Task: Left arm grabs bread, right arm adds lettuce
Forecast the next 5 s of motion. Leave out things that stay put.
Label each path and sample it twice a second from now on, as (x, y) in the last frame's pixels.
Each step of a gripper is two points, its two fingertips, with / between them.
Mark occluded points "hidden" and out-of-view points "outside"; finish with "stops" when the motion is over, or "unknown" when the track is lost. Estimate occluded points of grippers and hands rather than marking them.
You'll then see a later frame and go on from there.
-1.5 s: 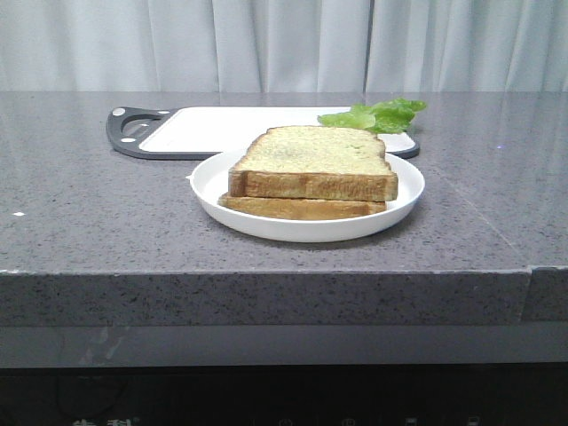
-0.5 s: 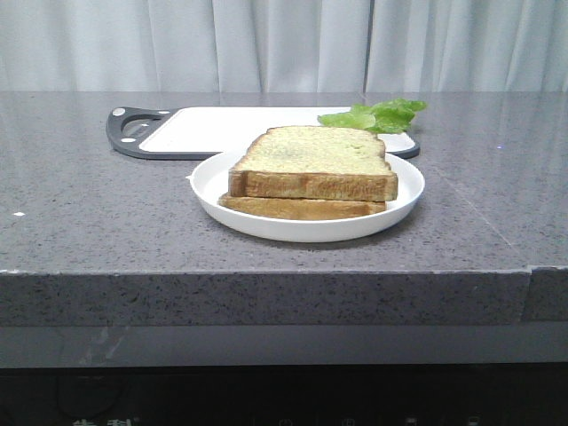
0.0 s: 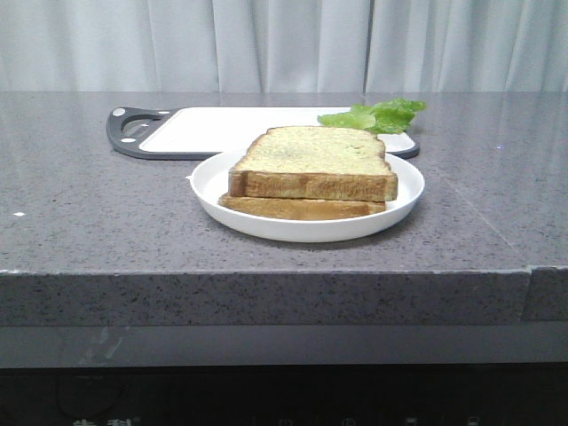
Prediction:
top bread slice: (313, 163) (313, 163) (313, 163) (313, 163) (313, 163) (313, 163) (313, 163) (311, 161) (298, 141) (245, 72) (107, 34)
white round plate: (307, 193) (307, 193) (307, 193) (307, 193) (307, 193) (307, 193) (307, 193) (307, 192) (299, 191) (291, 191) (291, 191)
bottom bread slice: (304, 186) (304, 186) (304, 186) (304, 186) (304, 186) (304, 186) (304, 186) (304, 185) (294, 184) (286, 182) (286, 182)
robot's left gripper: outside outside outside outside outside (108, 4)/outside (249, 139)/(305, 130) (270, 152)/(297, 148) (277, 115)/(282, 114) (248, 4)/(253, 2) outside

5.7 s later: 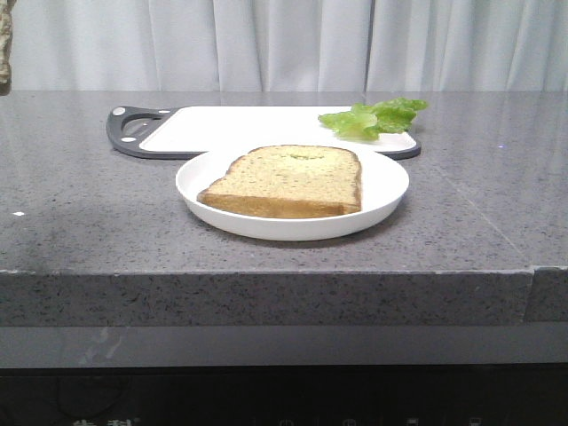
green lettuce leaf: (373, 118) (373, 118) (372, 119) (371, 119) (367, 108) (357, 78) (341, 59) (310, 100) (300, 142) (292, 165) (291, 170)
robot's right gripper: outside (549, 62)/outside (384, 91)/(424, 88) (362, 111)/(398, 107) (379, 119)/(386, 118) (381, 84)/(387, 83) (346, 38)/(353, 39) (312, 124)/(320, 123) (302, 127)/(330, 125) (300, 58)/(343, 59) outside

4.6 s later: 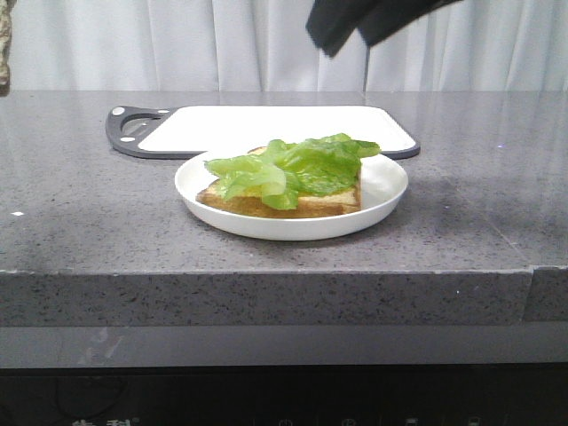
top bread slice: (4, 48) (11, 42) (138, 28) (304, 41) (321, 82) (287, 130) (282, 140) stops
robot's left gripper: outside outside outside outside (264, 42)/(266, 37) (257, 117)/(260, 113) (235, 146)/(260, 116) (188, 100)/(222, 57) outside outside outside
robot's right gripper: (303, 35)/(346, 38) outside outside outside stops

